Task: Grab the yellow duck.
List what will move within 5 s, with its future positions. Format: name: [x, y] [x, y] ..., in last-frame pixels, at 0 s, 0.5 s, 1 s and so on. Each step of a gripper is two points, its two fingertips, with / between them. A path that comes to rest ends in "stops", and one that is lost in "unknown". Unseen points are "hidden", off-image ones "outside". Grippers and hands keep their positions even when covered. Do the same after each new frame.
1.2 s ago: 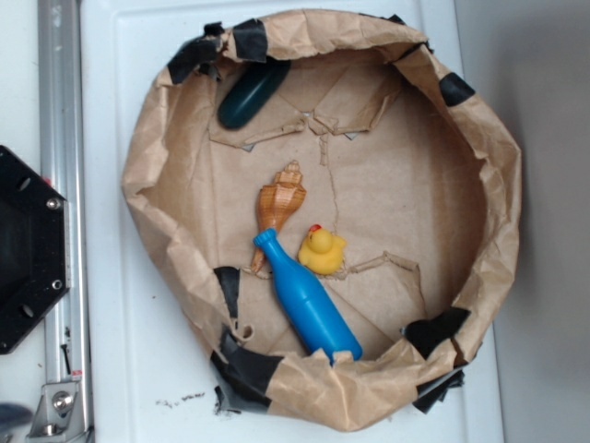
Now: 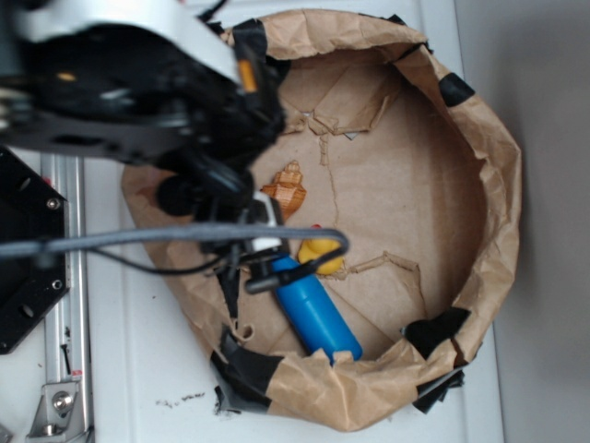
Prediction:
yellow rubber duck: [322, 251] [322, 251] [322, 251] [322, 255] [324, 253] [327, 251] [328, 249] hidden hidden [321, 257] [308, 253]
blue plastic bottle: [311, 302] [311, 302] [311, 302] [290, 315] [284, 317] [282, 317] [282, 317] [285, 317] [276, 316] [262, 315] [260, 317]
orange-brown seashell: [279, 205] [279, 205] [279, 205] [273, 210] [272, 210] [271, 207] [271, 207] [271, 210] [272, 214] stops
black robot gripper: [242, 150]/[224, 207] [299, 163]/[283, 219] [316, 180]/[301, 237] [318, 205]/[304, 263] [328, 213]/[313, 270] [339, 215]/[323, 273] [344, 212]/[327, 269] [339, 199]/[323, 254] [341, 213]/[325, 265] [336, 233]/[324, 280] [322, 232]/[314, 274]

